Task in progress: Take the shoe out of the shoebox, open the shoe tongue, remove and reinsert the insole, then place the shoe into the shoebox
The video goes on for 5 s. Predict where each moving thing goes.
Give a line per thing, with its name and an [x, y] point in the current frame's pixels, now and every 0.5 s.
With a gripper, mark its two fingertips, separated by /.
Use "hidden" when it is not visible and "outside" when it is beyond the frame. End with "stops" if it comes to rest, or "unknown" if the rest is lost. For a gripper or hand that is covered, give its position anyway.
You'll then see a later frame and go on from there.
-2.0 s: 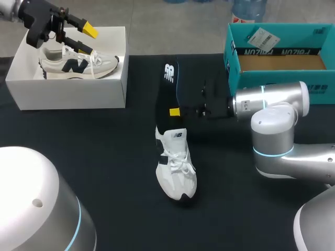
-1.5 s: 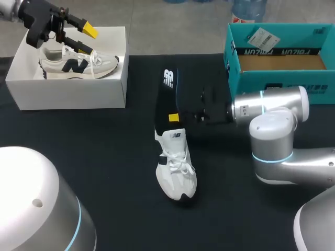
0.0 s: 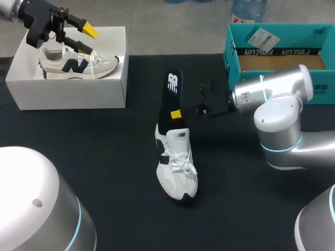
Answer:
black insole: [172, 116] [172, 120] [172, 123] [172, 127] [171, 130] [171, 134] [171, 141] [172, 143] [172, 147] [172, 154] [173, 153]
robot's right gripper: [172, 117]/[172, 116] [171, 122]/[172, 121] [169, 113]/[169, 113] [166, 124]/[166, 124] [165, 120]/[168, 119] [169, 114]/[169, 114] [167, 125]/[167, 125] [166, 121]/[170, 120] [167, 119]/[167, 119] [166, 131]/[167, 131] [166, 120]/[168, 120]

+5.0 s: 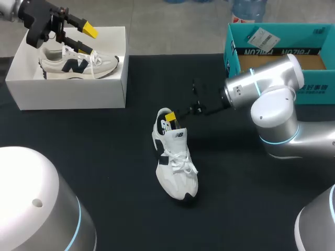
robot's right gripper: [166, 120]/[168, 120] [165, 127]/[166, 127] [165, 129]/[167, 129] [161, 125]/[170, 124] [161, 120]/[172, 119] [159, 120]/[170, 118] [159, 113]/[170, 111] [160, 107]/[173, 111] [162, 107]/[179, 111] [161, 106]/[179, 110] [162, 110]/[184, 116]

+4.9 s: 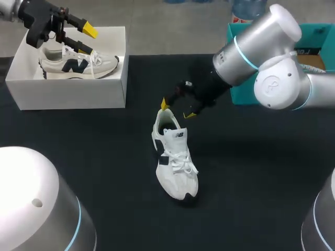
robot's right gripper: [163, 110]/[183, 116] [164, 111]/[179, 114] [171, 112]/[171, 112] [172, 118]/[172, 118] [169, 127]/[169, 127] [164, 134]/[164, 134] [163, 137]/[163, 137] [168, 133]/[168, 133] [168, 140]/[168, 140] [167, 133]/[167, 133] [168, 140]/[168, 140]

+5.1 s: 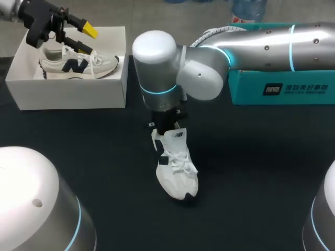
robot's right gripper: [167, 139]/[167, 139] [165, 134]/[165, 134] [167, 140]/[167, 140] [163, 145]/[174, 143] [155, 147]/[181, 144] [156, 146]/[183, 143] [158, 143]/[186, 141] [161, 138]/[190, 137] [166, 155]/[181, 155] [177, 157]/[177, 157] [174, 149]/[174, 149]

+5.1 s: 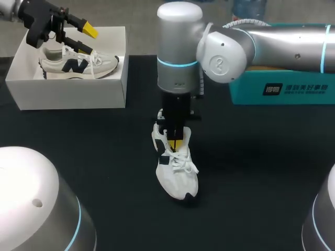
robot's right gripper: [174, 148]/[174, 148] [183, 149]/[183, 149] [194, 146]/[194, 146] [183, 140]/[183, 140] [177, 139]/[177, 139] [175, 135]/[175, 135] [173, 135]/[173, 135] [175, 138]/[175, 138] [175, 133]/[175, 133] [173, 132]/[179, 131] [163, 134]/[188, 129]

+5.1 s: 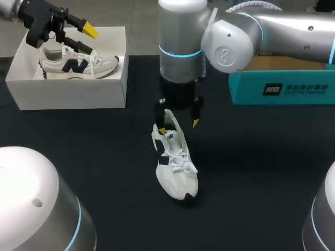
white sneaker: [174, 155] [174, 155] [174, 155] [174, 155] [174, 155] [174, 155] [174, 155] [181, 149] [192, 139] [202, 128] [213, 116]
black insole: [174, 158] [174, 158] [174, 158] [174, 158] [174, 158] [174, 158] [174, 158] [181, 153] [191, 142] [201, 131] [211, 120]
robot's right gripper: [164, 134]/[190, 127] [169, 123]/[188, 108] [173, 126]/[183, 105] [172, 115]/[173, 92] [167, 119]/[164, 98] [167, 126]/[163, 106] [167, 128]/[165, 117] [171, 120]/[171, 117] [180, 100]/[180, 97] [194, 78]/[193, 75] [195, 75]/[194, 72]

